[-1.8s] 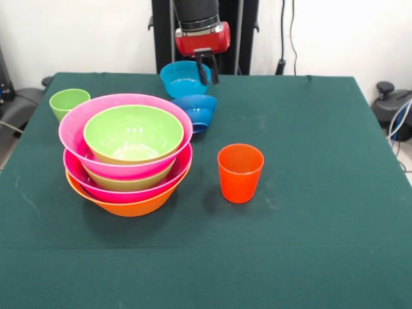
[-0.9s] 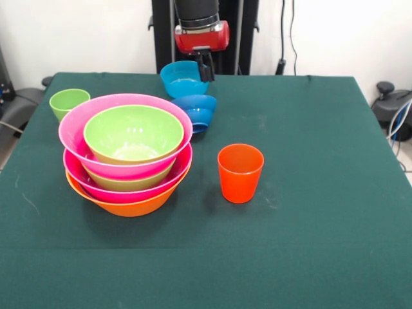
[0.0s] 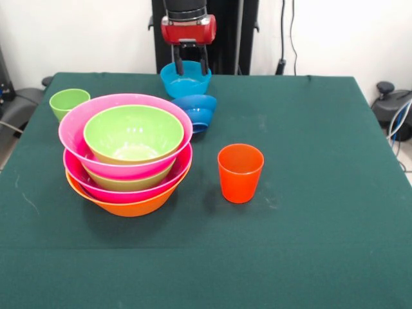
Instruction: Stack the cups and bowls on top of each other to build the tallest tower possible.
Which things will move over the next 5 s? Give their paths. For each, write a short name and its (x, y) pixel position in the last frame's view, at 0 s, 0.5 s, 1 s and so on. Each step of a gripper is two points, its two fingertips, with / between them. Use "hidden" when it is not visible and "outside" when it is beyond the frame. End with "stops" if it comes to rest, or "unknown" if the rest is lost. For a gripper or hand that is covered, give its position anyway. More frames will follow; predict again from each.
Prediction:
light blue translucent bowl: (185, 80) (185, 80) (185, 80) (188, 79) (194, 73) (198, 67) (198, 67) (180, 76) (171, 81) (166, 84) (169, 85)
gripper: (205, 74)/(187, 74) (201, 72)/(183, 72) (206, 72)/(189, 71) (216, 74)/(200, 73) (224, 73)/(209, 73) (223, 80)/(217, 80) (222, 80)/(217, 80) (218, 81)/(214, 81) (198, 79)/(198, 79) (184, 71)/(184, 71) (184, 71)/(184, 71)

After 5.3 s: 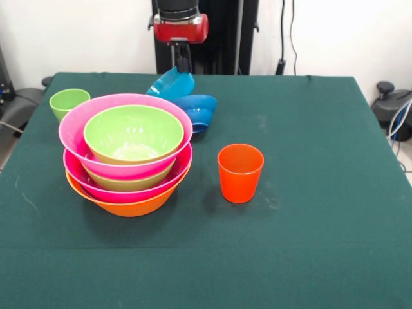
light blue translucent bowl: (171, 86) (159, 81) (150, 68) (147, 56) (148, 49) (147, 42) (156, 65) (165, 101) (161, 117) (158, 118) (158, 118)
dark blue bowl: (194, 113) (194, 113) (194, 113) (194, 113) (194, 113) (194, 113) (195, 113) (198, 107) (189, 96) (171, 92) (171, 92)
gripper: (186, 72)/(186, 72) (169, 57)/(169, 57) (155, 39)/(155, 39) (155, 28)/(155, 28) (157, 19)/(157, 19) (154, 10)/(154, 10) (139, 9)/(139, 9) (125, 18)/(125, 18) (121, 35)/(121, 35) (123, 39)/(123, 39) (129, 39)/(129, 39)

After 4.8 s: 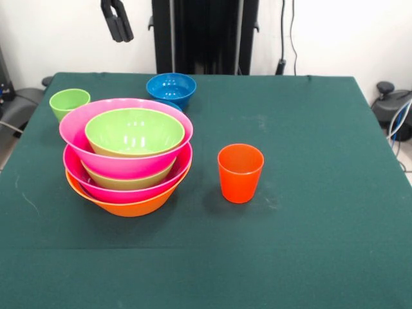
gripper: (125, 39)/(125, 39) (161, 45)/(149, 45) (208, 59)/(183, 60) (219, 73)/(194, 74) (198, 92)/(176, 91) (176, 90)/(155, 88) (170, 91)/(150, 88) (185, 101)/(165, 99) (195, 108)/(176, 107) (195, 110)/(177, 109) (191, 110)/(173, 107)

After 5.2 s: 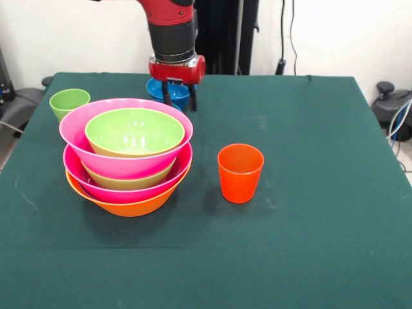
light blue translucent bowl: (158, 118) (160, 117) (160, 113) (153, 114) (139, 107) (123, 85) (111, 69) (109, 67) (114, 64) (118, 60) (121, 59)
dark blue bowl: (171, 93) (172, 93) (175, 90) stops
olive green bowl: (127, 162) (127, 162) (127, 162) (127, 162) (127, 164) (127, 168) stops
gripper: (191, 110)/(173, 108) (194, 117)/(176, 115) (194, 128)/(176, 126) (174, 130)/(172, 130) (161, 116)/(161, 116) (154, 92)/(154, 92) (140, 72)/(140, 72) (139, 72)/(139, 72) (144, 68)/(144, 68) (157, 59)/(157, 59) (156, 61)/(156, 61)

